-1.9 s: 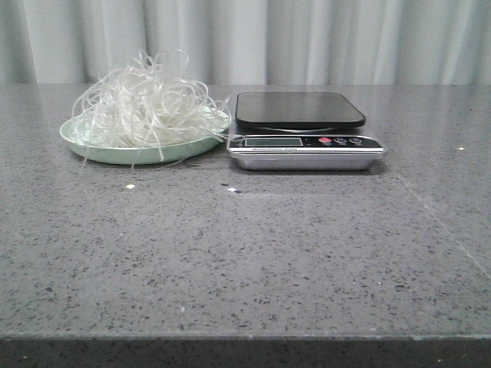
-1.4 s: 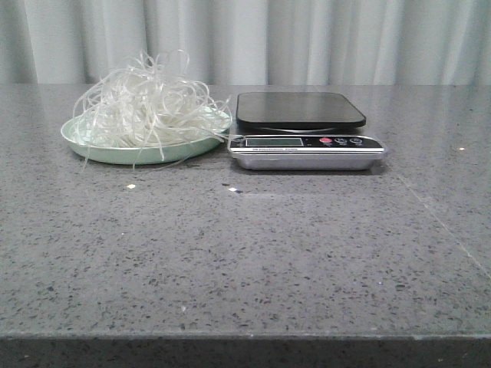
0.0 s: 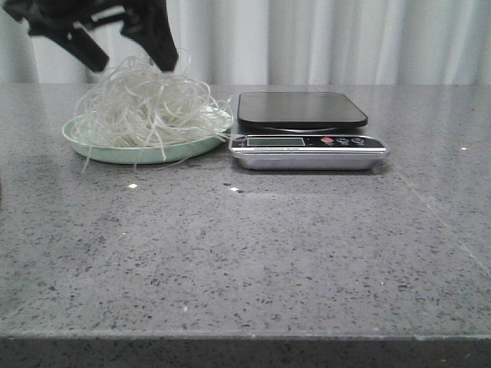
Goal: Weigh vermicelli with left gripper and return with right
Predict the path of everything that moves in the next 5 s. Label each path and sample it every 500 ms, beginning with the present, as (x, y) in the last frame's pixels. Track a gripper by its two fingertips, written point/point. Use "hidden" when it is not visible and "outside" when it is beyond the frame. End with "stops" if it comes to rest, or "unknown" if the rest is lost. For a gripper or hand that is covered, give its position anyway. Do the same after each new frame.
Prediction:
white vermicelli bundle: (151, 109) (153, 114) (226, 25) (254, 50) (281, 76) (287, 81) stops
left gripper: (101, 69)/(170, 69) (132, 100)/(159, 100) outside outside outside outside outside outside outside outside outside

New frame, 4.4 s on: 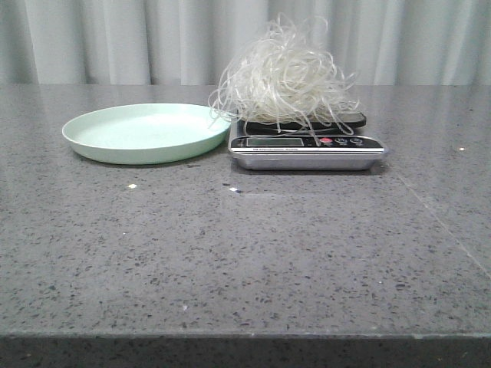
white vermicelli bundle: (287, 81) (287, 81) (287, 81) (287, 84) (253, 73) (150, 66) (150, 107) stops
right gripper: outside outside (252, 31)/(314, 28) (247, 86)/(304, 77) (225, 60)/(259, 52) (125, 33)/(161, 33) (114, 59)/(182, 66) outside outside outside outside

